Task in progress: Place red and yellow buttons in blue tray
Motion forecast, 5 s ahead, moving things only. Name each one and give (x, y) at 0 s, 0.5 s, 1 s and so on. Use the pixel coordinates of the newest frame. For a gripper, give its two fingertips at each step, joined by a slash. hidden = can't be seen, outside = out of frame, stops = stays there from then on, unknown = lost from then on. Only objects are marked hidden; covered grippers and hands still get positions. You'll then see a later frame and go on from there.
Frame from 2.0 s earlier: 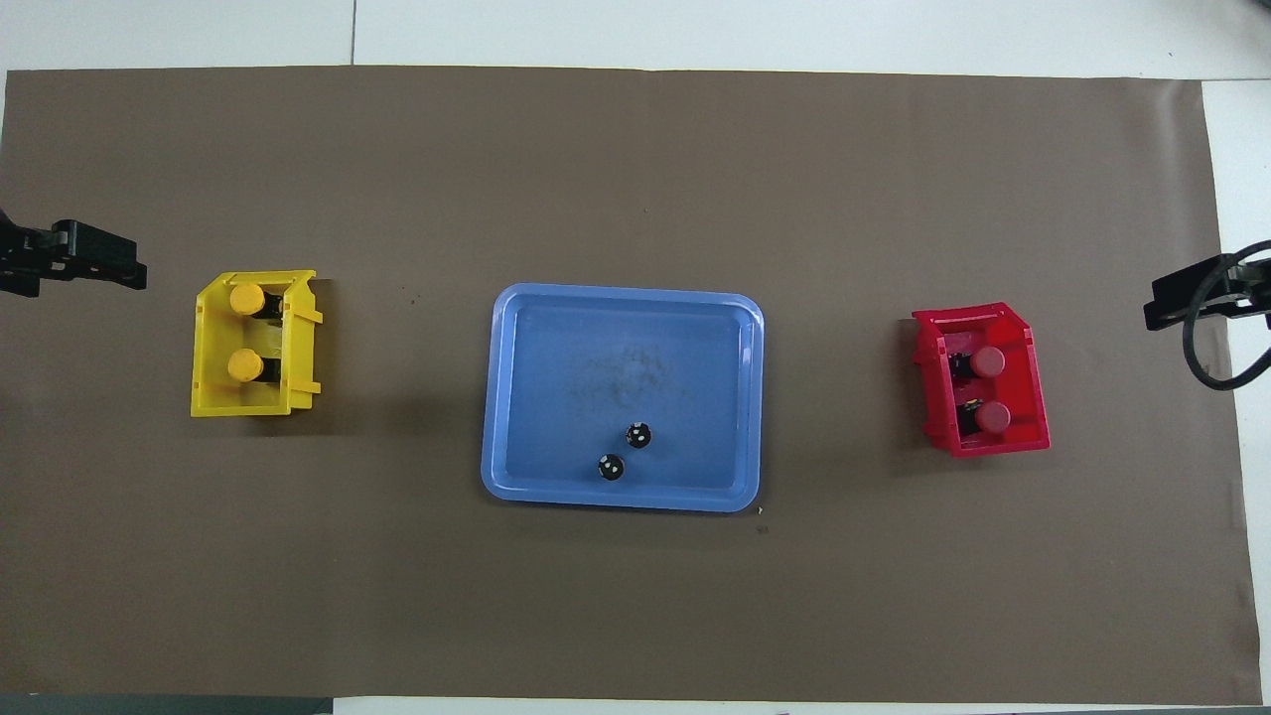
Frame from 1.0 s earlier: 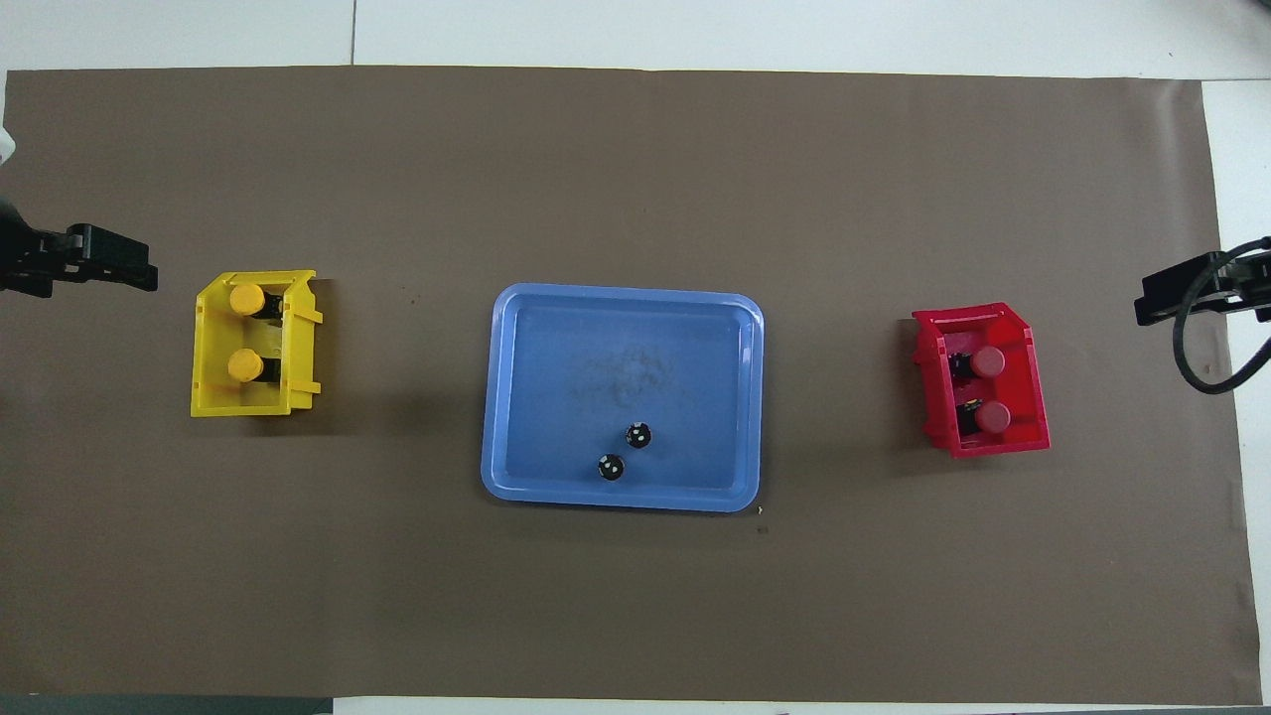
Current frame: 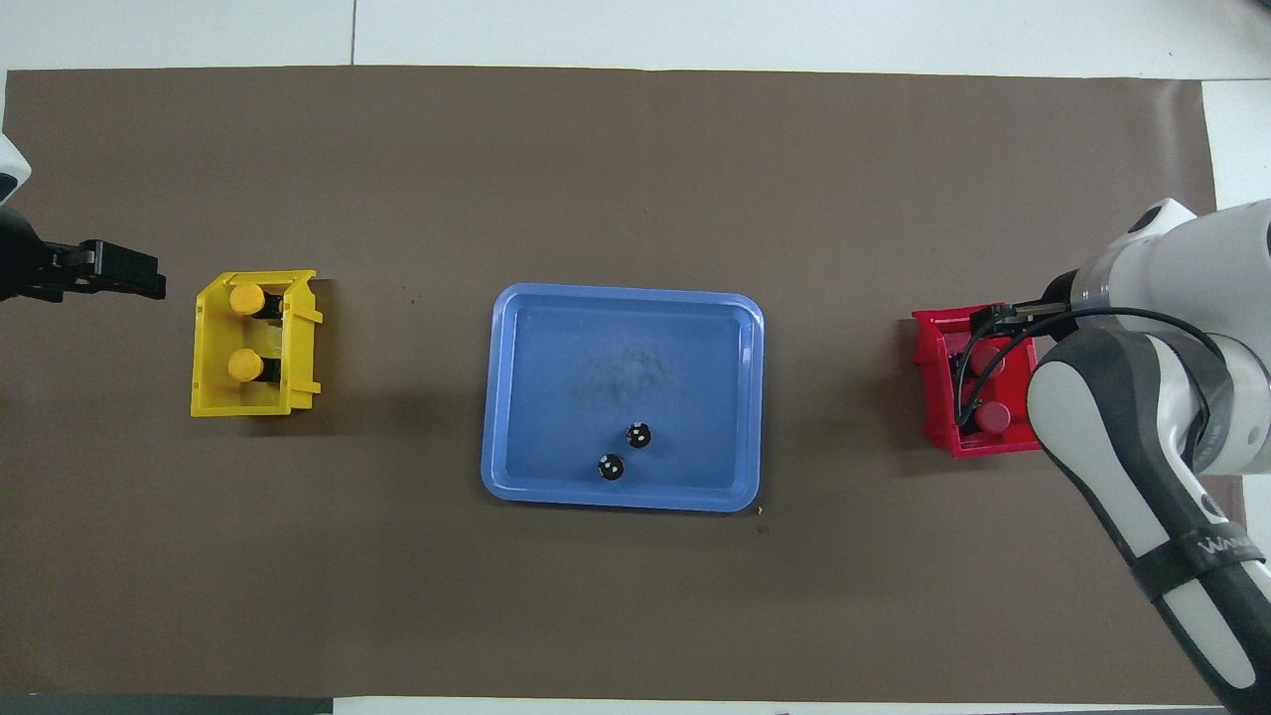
red button: (979, 363) (979, 363) (979, 363) (979, 363) hidden hidden (814, 290) hidden hidden hidden (657, 363)
robot's left gripper: (151, 286)/(53, 290) (154, 287)/(58, 291) (155, 289)/(58, 293) (149, 287)/(51, 292) (139, 286)/(40, 291) (145, 299)/(47, 303) (145, 300)/(47, 303) (161, 298)/(68, 301) (218, 291)/(155, 295) (242, 279)/(186, 284) (261, 281)/(209, 285)
robot's right gripper: (1040, 323)/(979, 327) (1019, 338)/(967, 342) (1012, 346)/(963, 351) (1008, 352)/(963, 356) (1001, 360)/(966, 363) (1022, 335)/(987, 339) (838, 284)/(800, 283) (680, 340)/(646, 338) (674, 359)/(642, 358) (691, 348)/(640, 347) (913, 296)/(851, 299)

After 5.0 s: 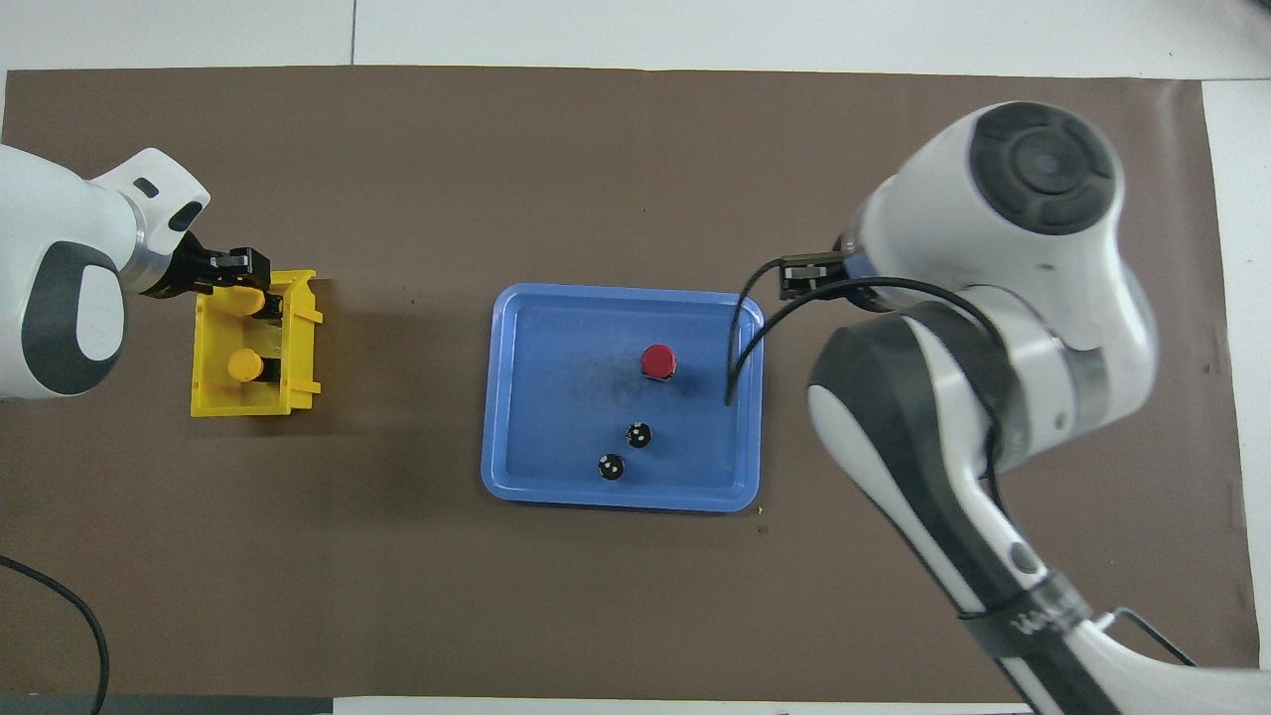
red button: hidden (985, 417) (985, 417) (985, 417) hidden hidden hidden hidden (792, 326) hidden hidden
yellow button: (254, 302) (254, 302) (257, 294) (436, 290) (531, 316) (578, 342) (590, 346) stops
robot's left gripper: (262, 281)/(209, 286) (267, 290)/(220, 296) (228, 266)/(193, 271) (436, 269)/(401, 276) (540, 302)/(507, 306) (586, 329)/(554, 331) (606, 336)/(560, 337) (573, 320)/(509, 327) (366, 276)/(285, 287) (170, 277)/(71, 288) (183, 300)/(113, 310)
robot's right gripper: (926, 300)/(864, 303) (1030, 385)/(976, 394) (1028, 394)/(976, 402) (1019, 395)/(970, 402) (1011, 405)/(964, 412) (1007, 410)/(964, 417) (1001, 412)/(970, 417) (1033, 351)/(998, 356) (827, 317)/(790, 316) (752, 351)/(719, 349) (747, 360)/(715, 358)

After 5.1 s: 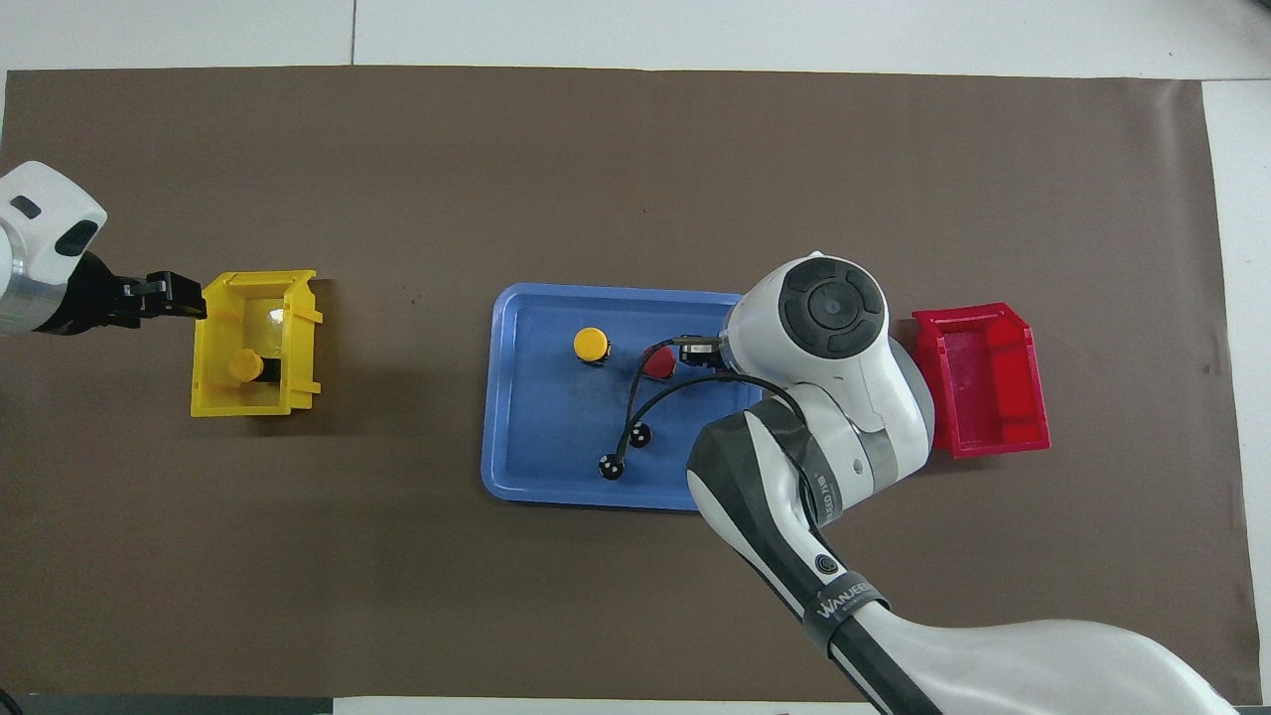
yellow button: (252, 367) (252, 367) (252, 367) (268, 362) (334, 341) (399, 320) (472, 318) (521, 330) (533, 340) stops
robot's left gripper: (197, 307)/(134, 317) (243, 347)/(189, 354) (264, 350)/(211, 356) (265, 356)/(218, 361) (231, 334)/(196, 336) (355, 292)/(317, 289) (505, 305)/(471, 302) (535, 319)/(502, 318) (544, 332)/(513, 331) (549, 330)/(502, 329) (514, 328)/(437, 330)
robot's right gripper: (747, 360)/(715, 359) (749, 362)/(711, 360) (778, 325)/(723, 320) (1042, 281)/(941, 259) (1262, 322)/(1149, 309) outside/(1191, 329) stops

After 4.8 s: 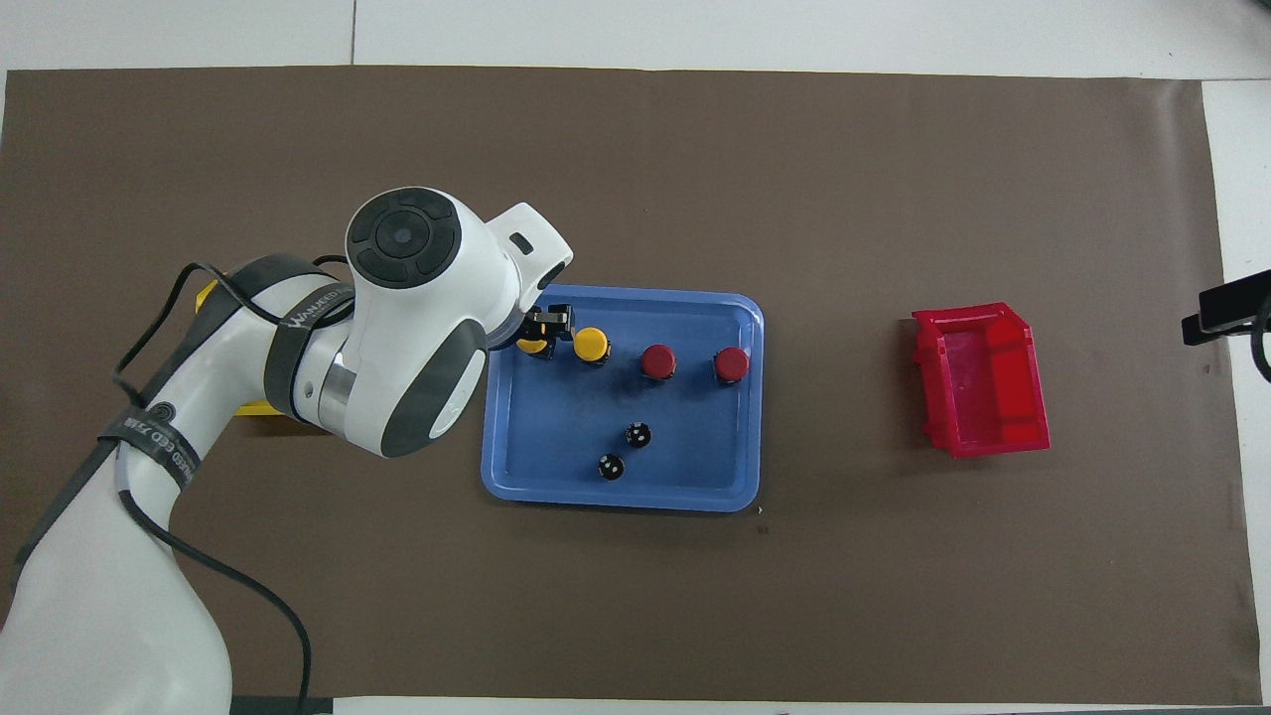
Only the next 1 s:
robot's left gripper: (542, 330)/(479, 329) (411, 308)/(323, 311) (176, 284)/(75, 287)

